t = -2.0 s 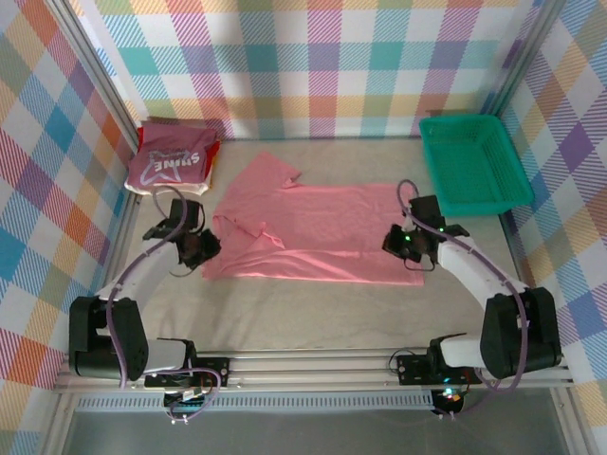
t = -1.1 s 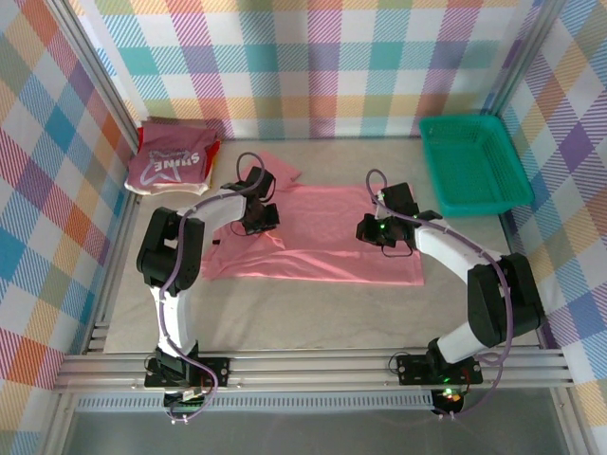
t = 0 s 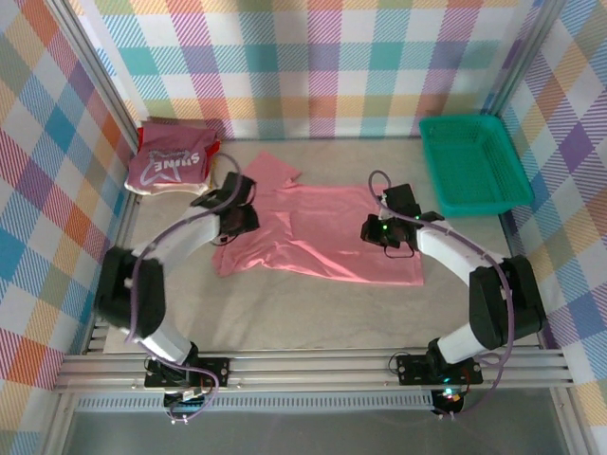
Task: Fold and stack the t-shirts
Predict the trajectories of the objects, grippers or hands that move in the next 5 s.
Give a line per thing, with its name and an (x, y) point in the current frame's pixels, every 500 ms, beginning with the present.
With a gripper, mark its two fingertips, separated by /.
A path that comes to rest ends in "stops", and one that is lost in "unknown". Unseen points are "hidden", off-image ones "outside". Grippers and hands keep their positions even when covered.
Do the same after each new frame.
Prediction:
robot's left gripper: (240, 225)/(251, 222) (224, 267)/(224, 266) (207, 276)/(207, 276) (209, 260)/(209, 260) (225, 176)/(235, 172) (249, 153)/(265, 148) (254, 159)/(270, 152) (260, 161)/(265, 159) (260, 181)/(260, 181) (253, 166)/(253, 166) (249, 142)/(249, 142)
robot's right gripper: (364, 234)/(365, 234) (400, 265)/(400, 265) (405, 269)/(405, 269) (399, 253)/(399, 253) (383, 194)/(385, 194) (370, 188)/(373, 189) (365, 206)/(367, 207) (364, 201)/(366, 202) (365, 201)/(367, 202) (374, 195)/(377, 196) (386, 183)/(393, 185)

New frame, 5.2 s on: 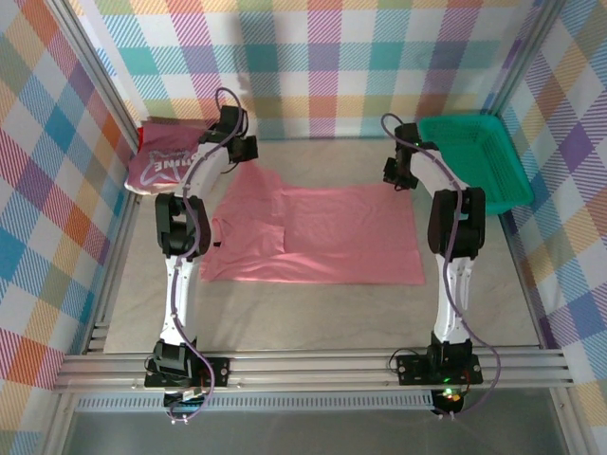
pink t-shirt: (310, 231) (310, 231) (310, 231) (311, 231) (312, 232) (312, 234) (312, 240) (312, 246) stops
robot's left gripper: (248, 152)/(248, 152) (248, 158)/(248, 158) (248, 158)/(249, 158) (244, 152)/(244, 152) (234, 162)/(234, 162) (222, 178)/(222, 178) (211, 200)/(211, 200) (211, 215)/(212, 215) (206, 237)/(218, 235) (220, 228)/(237, 226) (239, 233)/(256, 233)
robot's right gripper: (392, 180)/(400, 183) (398, 179)/(410, 183) (400, 186)/(403, 187) (403, 184)/(403, 184) (409, 184)/(409, 184) (411, 194)/(411, 194) (417, 205)/(417, 205) (414, 218)/(414, 218) (416, 233)/(421, 236) (395, 222)/(400, 224) (386, 226)/(391, 228)

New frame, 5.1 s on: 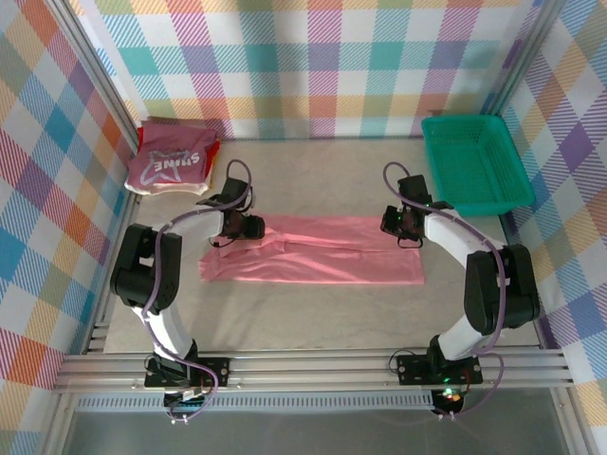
robot's left gripper: (244, 232)/(259, 232) (250, 232)/(250, 232) (239, 255)/(244, 255) (239, 240)/(256, 239) (248, 248)/(258, 247) (253, 248)/(253, 248) (251, 247)/(251, 247) (249, 245)/(249, 245) (246, 244)/(253, 243) (245, 247)/(256, 244) (246, 248)/(257, 246)
robot's right gripper: (386, 226)/(391, 228) (386, 226)/(391, 228) (385, 228)/(391, 230) (403, 224)/(411, 229) (403, 233)/(411, 238) (404, 234)/(407, 236) (409, 233)/(409, 233) (409, 236)/(411, 237) (410, 237)/(410, 237) (412, 230)/(412, 230) (408, 233)/(416, 237)

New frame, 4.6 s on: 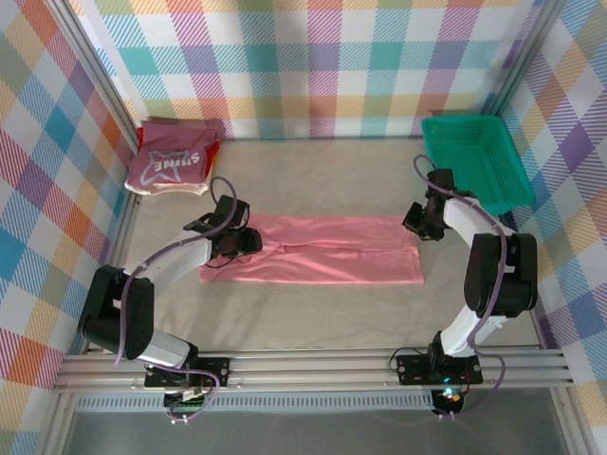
robot's right gripper: (412, 229)/(412, 229) (408, 237)/(415, 241) (406, 244)/(410, 246) (409, 241)/(409, 241) (406, 243)/(413, 247) (409, 243)/(409, 243) (409, 234)/(414, 238) (405, 243)/(411, 247) (405, 245)/(406, 245) (407, 242)/(409, 243) (406, 245)/(413, 249)

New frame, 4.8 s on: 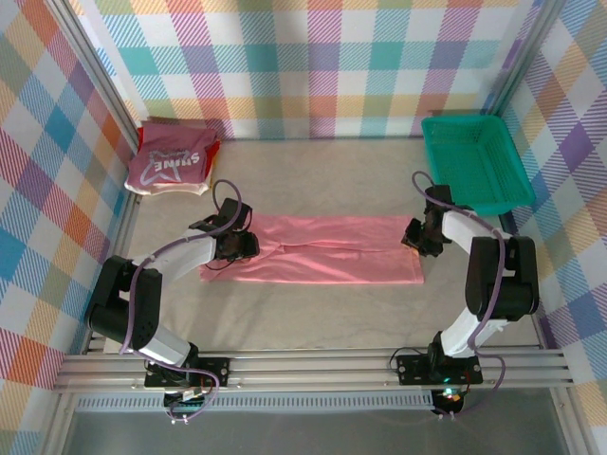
robot's left gripper: (242, 251)/(253, 249) (242, 252)/(253, 250) (242, 252)/(253, 250) (242, 252)/(253, 250) (240, 251)/(251, 249) (239, 250)/(250, 248) (241, 244)/(253, 242) (252, 235)/(263, 233) (255, 239)/(255, 239) (258, 248)/(258, 248) (269, 269)/(270, 269)
robot's right gripper: (408, 244)/(414, 248) (406, 245)/(409, 248) (408, 247)/(408, 247) (409, 238)/(409, 238) (413, 233)/(413, 233) (414, 236)/(414, 236) (403, 230)/(413, 236) (389, 226)/(400, 231) stops

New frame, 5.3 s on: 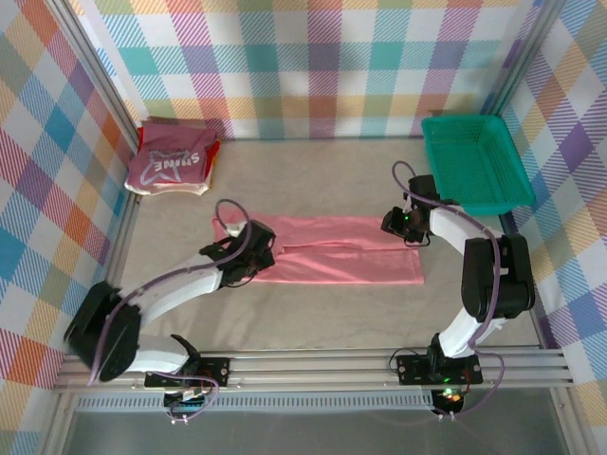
pink t-shirt: (312, 248) (312, 248) (317, 244) (321, 244) (321, 249) (321, 251) (322, 238) (323, 227) (322, 222) stops
robot's left gripper: (257, 258)/(264, 255) (236, 237)/(238, 237) (239, 235)/(239, 235) (274, 183)/(274, 183) (294, 165)/(295, 165) (265, 183)/(265, 183) (276, 193)/(276, 193) (298, 164)/(298, 164) (256, 157)/(265, 154) (251, 267)/(264, 263) (263, 298)/(276, 294)
robot's right gripper: (386, 228)/(397, 232) (382, 220)/(382, 220) (384, 235)/(384, 235) (374, 270)/(374, 270) (348, 286)/(349, 286) (330, 232)/(330, 232) (329, 211)/(329, 211) (357, 195)/(357, 195) (357, 208)/(358, 208) (353, 274)/(361, 275) (357, 297)/(368, 300)

